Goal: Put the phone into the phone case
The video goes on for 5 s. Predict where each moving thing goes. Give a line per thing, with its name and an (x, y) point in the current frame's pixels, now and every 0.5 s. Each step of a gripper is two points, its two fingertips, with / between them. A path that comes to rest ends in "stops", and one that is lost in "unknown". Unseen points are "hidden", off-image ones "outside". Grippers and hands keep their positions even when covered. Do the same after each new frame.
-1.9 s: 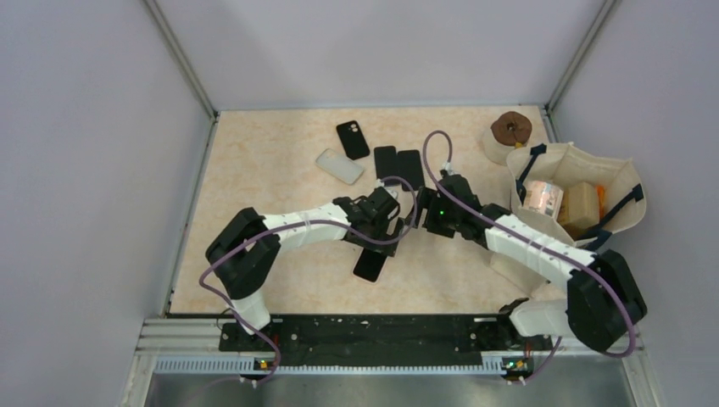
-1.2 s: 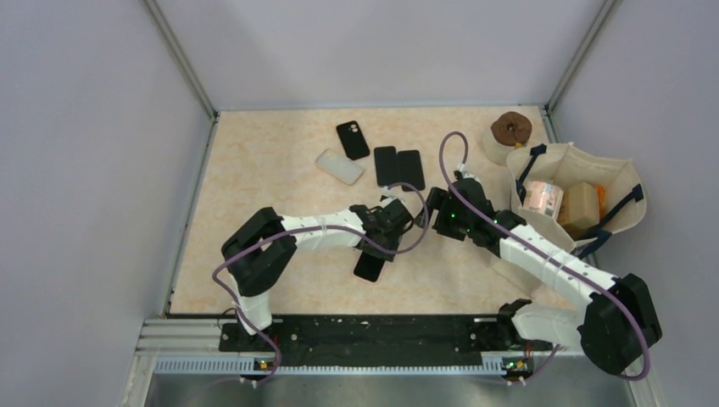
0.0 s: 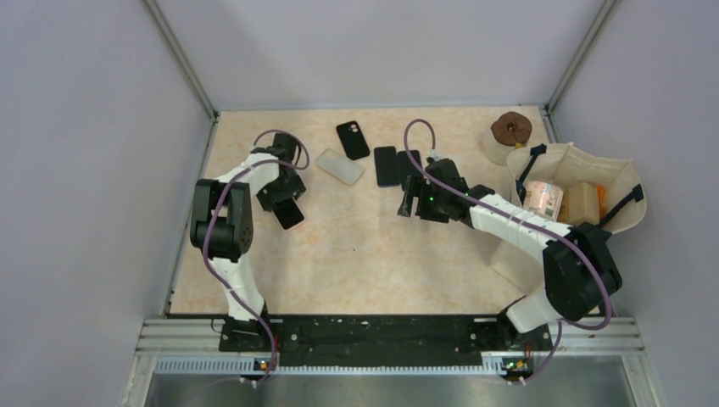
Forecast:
clear phone case: (339, 166) (339, 166) (339, 166) (339, 166) (340, 193) (340, 227) (343, 232) (349, 241) stops
black phone: (410, 170) (410, 170) (410, 170) (410, 170) (411, 170) (412, 170) (412, 170) (412, 170) (412, 173) (411, 203) (408, 219)
robot's left gripper: (270, 210)/(294, 199) (290, 178)/(309, 164) (318, 174)/(328, 164) (320, 173)/(326, 167) (324, 175)/(324, 175) (325, 220)/(325, 220) (329, 224)/(329, 224) (334, 231)/(334, 231) (335, 232)/(341, 231) (349, 225)/(357, 222) (380, 220)/(390, 215)
robot's right gripper: (400, 212)/(424, 215) (398, 204)/(422, 207) (401, 207)/(425, 210) (403, 201)/(426, 204) (409, 186)/(432, 191) (405, 178)/(429, 179) (403, 183)/(428, 181) (401, 186)/(425, 182) (403, 185)/(423, 183) (406, 218)/(426, 218) (400, 233)/(419, 235)

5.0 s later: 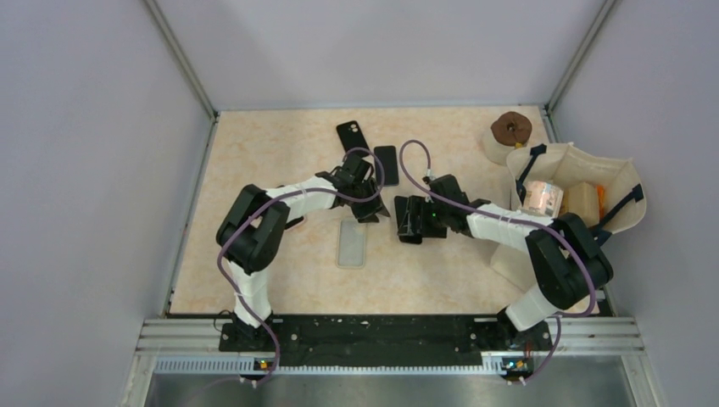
black phone: (408, 219) (406, 220) (406, 220) (389, 213) (364, 216) (333, 234) (341, 239) (354, 241) (360, 243) stops
robot's left gripper: (379, 220)/(389, 215) (389, 215)/(399, 209) (400, 214)/(400, 214) (394, 213)/(394, 213) (348, 210)/(348, 210) (326, 231)/(326, 231) (335, 238)/(335, 237) (347, 237)/(348, 237) (353, 239)/(353, 238) stops
robot's right gripper: (400, 233)/(419, 235) (398, 234)/(416, 236) (398, 234)/(416, 236) (395, 234)/(417, 237) (372, 230)/(390, 230) (362, 236)/(375, 235) (366, 233)/(366, 233) (373, 232)/(373, 232) (371, 230)/(385, 225) (381, 223)/(393, 222) (377, 227)/(386, 227)

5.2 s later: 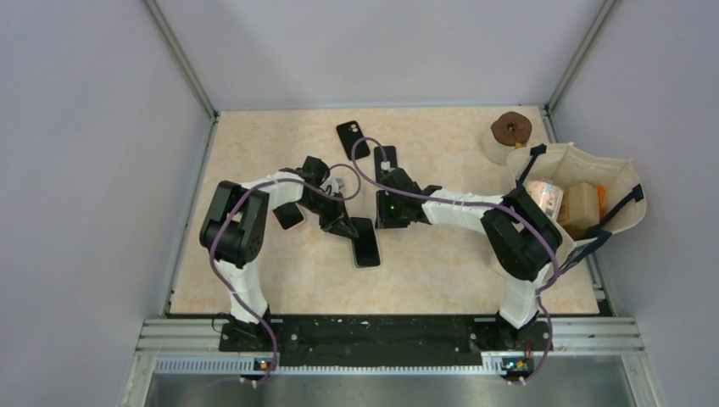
robot's left gripper: (356, 237)/(357, 237) (352, 238)/(357, 236) (340, 231)/(354, 226) (342, 239)/(352, 237) (347, 246)/(354, 245) (353, 249)/(353, 249) (354, 252)/(354, 252) (353, 252)/(353, 252) (357, 242)/(362, 241) (350, 236)/(356, 235) (353, 240)/(354, 239)
robot's right gripper: (375, 227)/(384, 226) (374, 225)/(383, 225) (376, 225)/(384, 225) (381, 235)/(392, 236) (376, 245)/(389, 246) (373, 251)/(381, 252) (373, 251)/(381, 252) (376, 248)/(386, 247) (375, 233)/(387, 233) (374, 239)/(386, 238) (368, 237)/(380, 236)

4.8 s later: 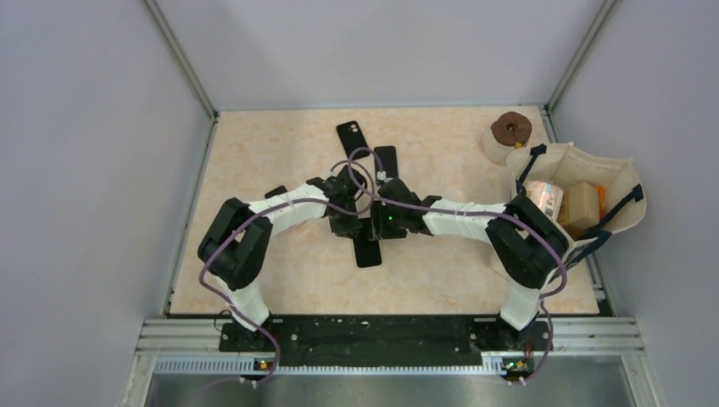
clear phone case: (366, 243) (366, 243) (366, 243) (346, 237) (346, 236) (359, 251) (359, 254) stops
black phone: (366, 243) (366, 243) (366, 243) (346, 237) (346, 236) (359, 251) (359, 254) stops
robot's left gripper: (352, 238)/(355, 238) (354, 239)/(354, 239) (355, 235)/(357, 235) (336, 222)/(339, 221) (347, 212)/(349, 211) (387, 243)/(389, 243) (333, 222)/(337, 221) (326, 242)/(331, 240) (317, 248)/(322, 245) (337, 271)/(344, 268) (340, 270)/(346, 267)
robot's right gripper: (370, 238)/(382, 237) (366, 237)/(379, 236) (367, 259)/(384, 258) (329, 261)/(347, 259) (372, 242)/(392, 242) (396, 233)/(417, 233) (383, 257)/(399, 254) (380, 258)/(387, 257) (381, 254)/(400, 252) (365, 242)/(381, 237) (368, 259)/(384, 254)

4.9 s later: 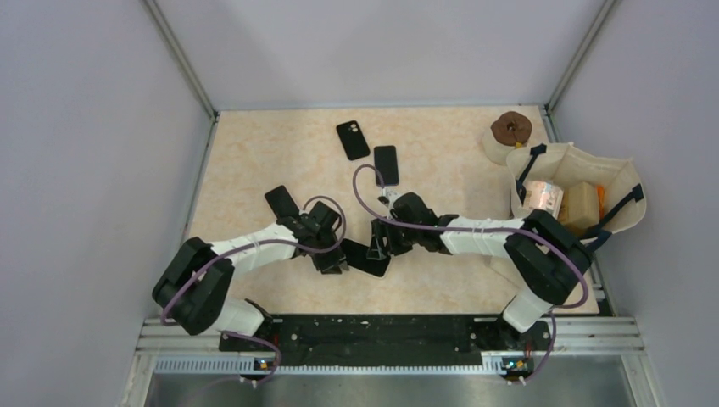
robot's left gripper: (341, 271)/(347, 267) (342, 254)/(347, 252) (347, 262)/(352, 260) (348, 265)/(353, 263) (348, 266)/(353, 264) (348, 266)/(353, 264) (348, 266)/(353, 263) (347, 266)/(353, 264) (346, 267)/(352, 265) (344, 264)/(350, 261) (339, 255)/(354, 249)
robot's right gripper: (367, 256)/(382, 251) (383, 266)/(395, 264) (387, 263)/(389, 263) (386, 265)/(386, 265) (385, 267)/(385, 267) (389, 271)/(394, 270) (388, 268)/(398, 266) (385, 271)/(394, 269) (384, 271)/(389, 271) (383, 273)/(388, 272) (382, 263)/(402, 261)

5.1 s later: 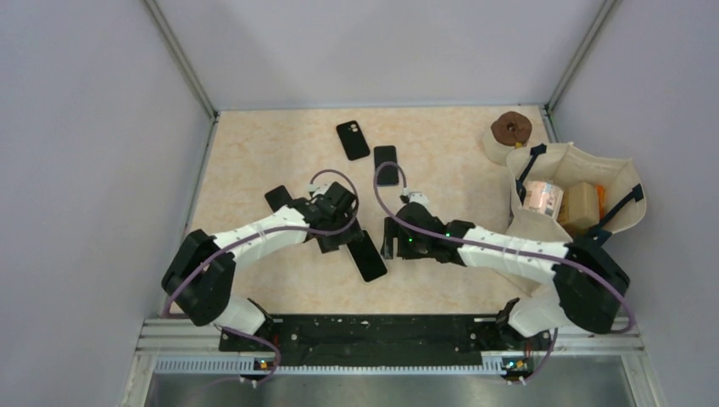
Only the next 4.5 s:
clear phone case: (366, 255) (366, 255) (366, 256) (353, 250) (326, 217) (308, 192) stops
black phone: (366, 255) (366, 255) (366, 256) (353, 250) (326, 217) (308, 192) stops
robot's left gripper: (339, 248)/(360, 239) (346, 251)/(374, 240) (350, 256)/(379, 247) (342, 252)/(364, 244) (291, 217)/(312, 205) (295, 188)/(316, 179) (294, 194)/(320, 183) (309, 149)/(322, 141) (339, 151)/(349, 144) (340, 153)/(347, 148)
robot's right gripper: (383, 251)/(406, 249) (396, 236)/(420, 236) (397, 240)/(421, 239) (398, 243)/(422, 242) (397, 244)/(421, 244) (396, 247)/(420, 246) (390, 225)/(416, 225) (393, 210)/(417, 211) (399, 210)/(424, 212) (402, 215)/(427, 216)

